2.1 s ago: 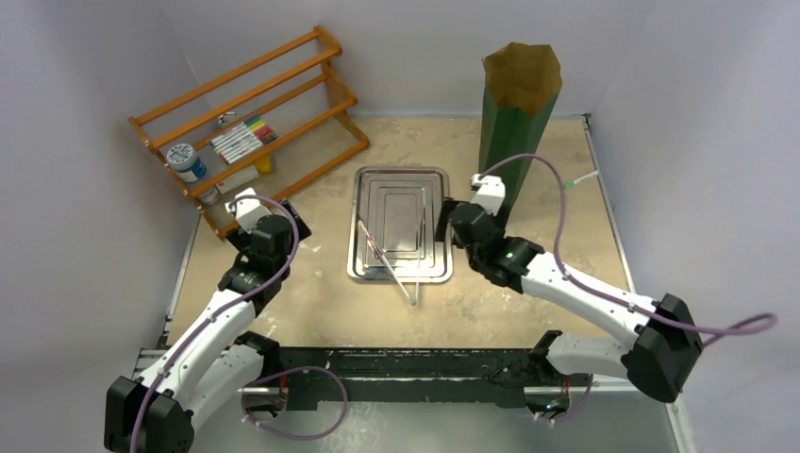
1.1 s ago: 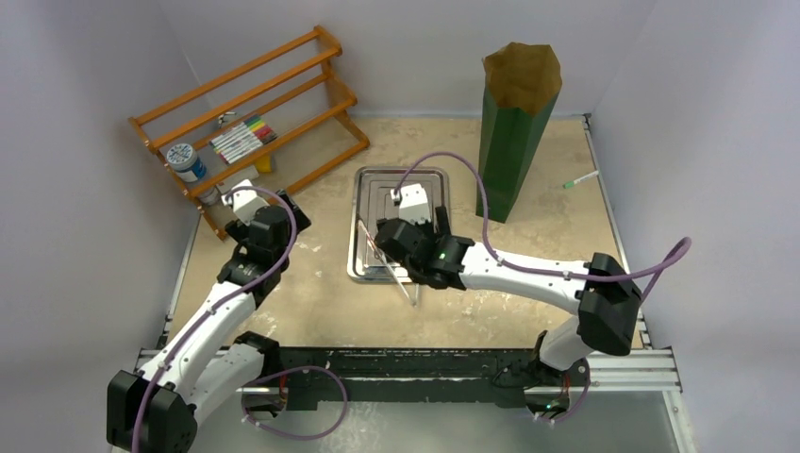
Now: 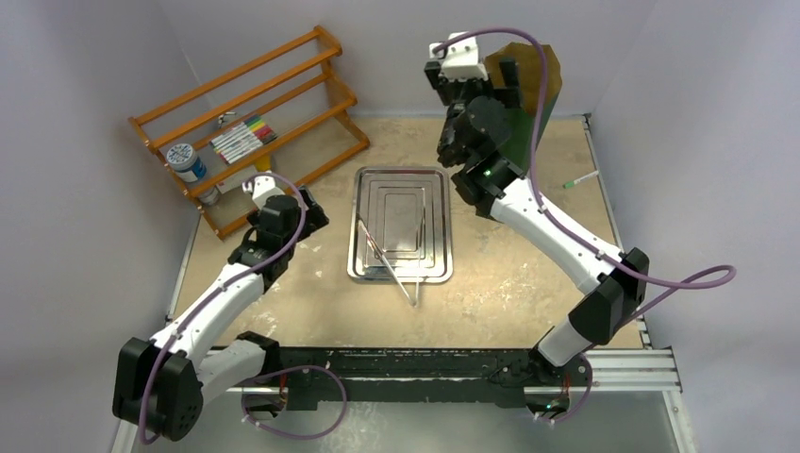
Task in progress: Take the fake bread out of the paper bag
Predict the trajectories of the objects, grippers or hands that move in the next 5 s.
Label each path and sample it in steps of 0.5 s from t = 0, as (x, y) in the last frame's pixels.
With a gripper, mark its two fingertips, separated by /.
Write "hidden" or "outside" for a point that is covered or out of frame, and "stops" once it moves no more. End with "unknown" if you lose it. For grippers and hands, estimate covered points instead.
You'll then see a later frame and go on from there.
green paper bag: (515, 129) (515, 129) (515, 129) (515, 129) (516, 129) (518, 129) (521, 130) (527, 130) (535, 121) (554, 103) (515, 88)
metal tray: (400, 224) (400, 224) (400, 224) (400, 224) (400, 224) (400, 224) (400, 224) (402, 224) (410, 222) (431, 221) (467, 224)
metal tongs: (402, 252) (402, 252) (402, 252) (402, 252) (402, 252) (402, 252) (402, 252) (403, 251) (411, 250) (434, 249) (471, 250)
robot's left gripper: (287, 226)/(319, 209) (301, 230)/(332, 214) (303, 235)/(334, 220) (305, 247)/(335, 233) (308, 243)/(336, 229) (315, 244)/(343, 230) (329, 243)/(355, 230) (346, 238)/(368, 226) (358, 233)/(380, 221) (382, 231)/(404, 221) (416, 238)/(439, 231)
robot's right gripper: (468, 65)/(516, 62) (495, 56)/(541, 52) (492, 76)/(532, 72) (496, 77)/(535, 74) (494, 77)/(536, 73) (502, 84)/(518, 83) (510, 86)/(510, 86) (517, 86)/(517, 86) (538, 69)/(538, 69) (544, 51)/(544, 51) (509, 30)/(509, 30)

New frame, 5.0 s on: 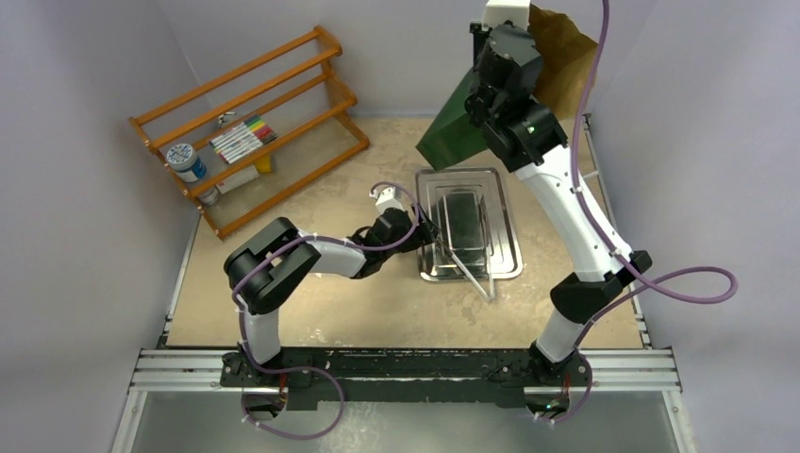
green paper bag: (515, 88) (485, 90) (443, 101) (381, 141) (364, 174) (371, 198) (371, 215) (372, 226) (369, 223) (368, 220) (366, 217)
metal tray: (468, 224) (483, 219) stops
fake bread: hidden (491, 97) (447, 107) (377, 139) (351, 171) (371, 194) (382, 204) hidden hidden hidden (372, 222)
robot's left gripper: (416, 238)/(438, 231) (434, 228)/(456, 221) (403, 251)/(431, 243) (346, 256)/(370, 239) (321, 267)/(343, 244) (304, 260)/(323, 236) (302, 253)/(324, 229) (297, 240)/(318, 214) (308, 228)/(334, 205) (324, 226)/(349, 216) (338, 234)/(366, 232)
robot's right gripper: (510, 30)/(510, 30) (466, 40)/(466, 40) (414, 43)/(414, 43) (333, 100)/(333, 100) (316, 140)/(316, 140) (335, 168)/(335, 168) (344, 196)/(355, 195) (356, 207)/(375, 206) (362, 220)/(384, 218) (369, 204)/(391, 204) (349, 183)/(371, 183)

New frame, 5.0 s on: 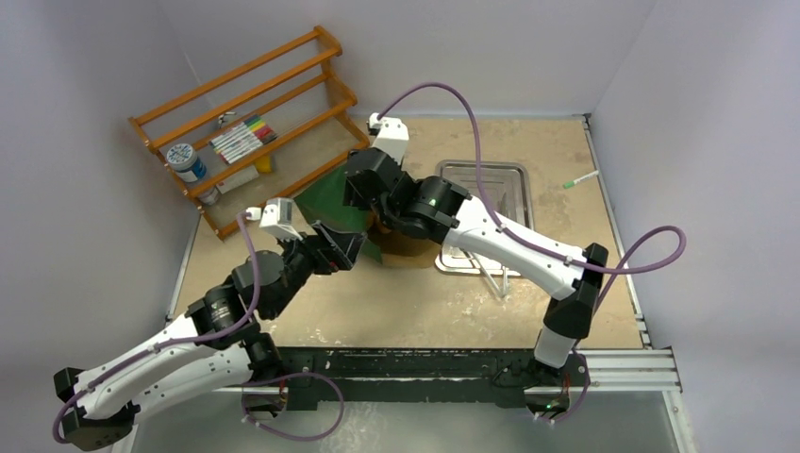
robot's left gripper: (337, 234)/(366, 232) (349, 225)/(384, 227) (334, 223)/(375, 224) (335, 222)/(363, 223) (342, 222)/(343, 222) (337, 221)/(339, 221) (327, 220)/(328, 220) (320, 222)/(322, 222) stops
robot's right gripper: (347, 183)/(369, 184) (342, 190)/(364, 189) (343, 194)/(364, 192) (342, 194)/(364, 193) (344, 197)/(369, 194) (358, 179)/(393, 176) (373, 117)/(406, 114) (376, 96)/(402, 89) (356, 102)/(379, 93) (346, 101)/(366, 93) (347, 115)/(360, 109)

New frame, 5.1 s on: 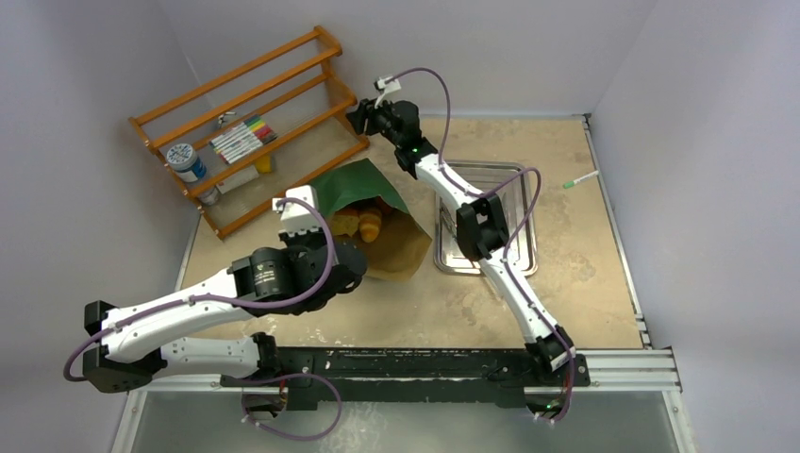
robot's left gripper: (324, 228)/(325, 227) (314, 228)/(315, 228) (321, 231)/(322, 231) (328, 231)/(329, 231) (322, 232)/(323, 232) (318, 235)/(319, 235) (317, 233)/(318, 233) (334, 242)/(335, 242) (340, 240)/(341, 240) (342, 235)/(343, 235) (340, 232)/(341, 232)
robot's right gripper: (346, 115)/(359, 110) (339, 123)/(354, 123) (331, 110)/(344, 115) (329, 112)/(341, 118) (353, 123)/(371, 126) (401, 142)/(427, 145) (430, 187)/(460, 190) (461, 242)/(495, 247) (469, 256)/(506, 263) (476, 251)/(512, 257) (475, 251)/(510, 255)

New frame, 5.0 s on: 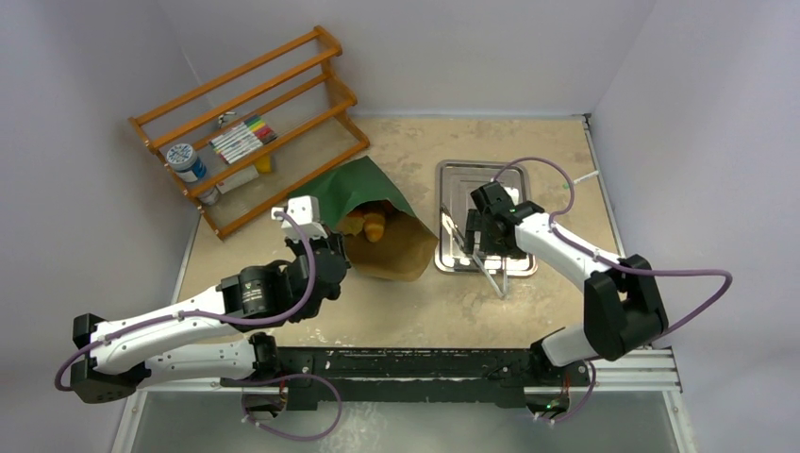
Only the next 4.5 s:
metal tongs: (486, 247) (486, 246) (485, 245) (482, 243) (480, 239) (478, 236) (477, 230) (476, 226) (474, 225) (471, 222)
robot's left gripper: (340, 232)/(341, 232) (338, 230)/(339, 230) (338, 230)/(339, 230) (336, 232)/(337, 232) (343, 238)/(344, 238) (344, 247)/(345, 247) (344, 255)/(345, 254) (352, 262)/(362, 259) (375, 240)/(400, 232) (248, 205)/(268, 171)
robot's right gripper: (475, 251)/(510, 255) (472, 254)/(507, 257) (474, 257)/(502, 259) (476, 256)/(496, 258) (475, 252)/(493, 254) (472, 247)/(489, 250) (469, 240)/(486, 243) (471, 236)/(487, 239) stops

